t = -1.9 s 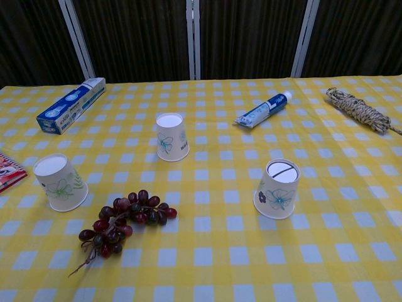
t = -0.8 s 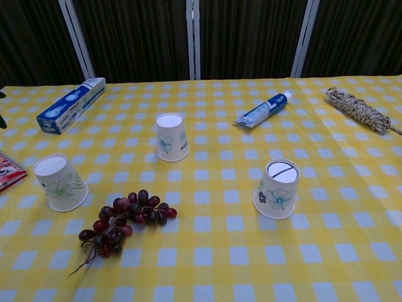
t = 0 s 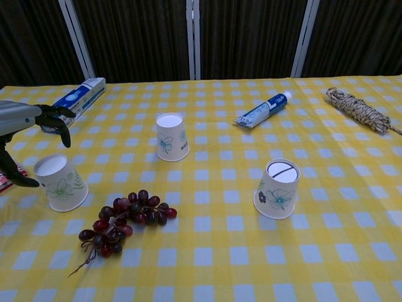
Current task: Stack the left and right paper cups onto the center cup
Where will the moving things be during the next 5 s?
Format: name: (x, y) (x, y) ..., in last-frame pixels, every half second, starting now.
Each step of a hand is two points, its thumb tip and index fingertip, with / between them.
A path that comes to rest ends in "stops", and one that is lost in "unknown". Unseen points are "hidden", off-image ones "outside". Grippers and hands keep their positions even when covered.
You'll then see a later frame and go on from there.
paper cup with green flower: (61, 182) (61, 182) (75, 137) (133, 89) (157, 98) (168, 100) (167, 101) (169, 119) (171, 131) stops
left robot hand: (39, 184)/(68, 147) (50, 183)/(70, 160) (65, 137)/(83, 115) (125, 88)/(140, 64) (152, 97)/(167, 74) (166, 100)/(180, 77) (166, 100)/(180, 77) (157, 112)/(181, 69) (94, 124)/(120, 55) outside outside

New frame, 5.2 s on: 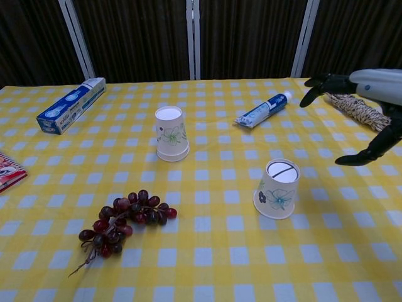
paper cup with blue flower and black line: (277, 189) (277, 189) (277, 189) (274, 175) (259, 123) (227, 71) (189, 75) (165, 85) (162, 94) (164, 95) (169, 95)
right robot hand: (335, 162)/(301, 106) (297, 193)/(266, 141) (297, 197)/(274, 158) (288, 180)/(274, 149) (271, 128)/(262, 97) (237, 75)/(233, 45) (197, 77)/(195, 50) (171, 87)/(171, 61) (167, 97)/(169, 71) (169, 98)/(170, 72) (174, 98)/(173, 72)

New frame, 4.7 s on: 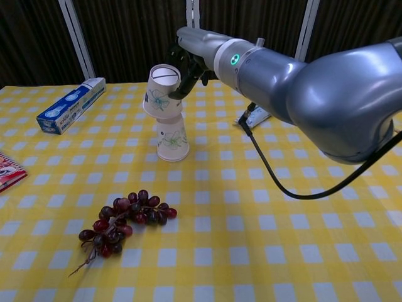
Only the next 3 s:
paper cup with blue flower and black line: (163, 93) (172, 97) (171, 96) (171, 100) (171, 117) (171, 129) (171, 129)
right robot hand: (169, 96)/(170, 69) (178, 100)/(175, 73) (177, 99)/(173, 72) (176, 103)/(172, 76) (183, 111)/(173, 68) (229, 121)/(213, 62) (310, 133)/(293, 64)

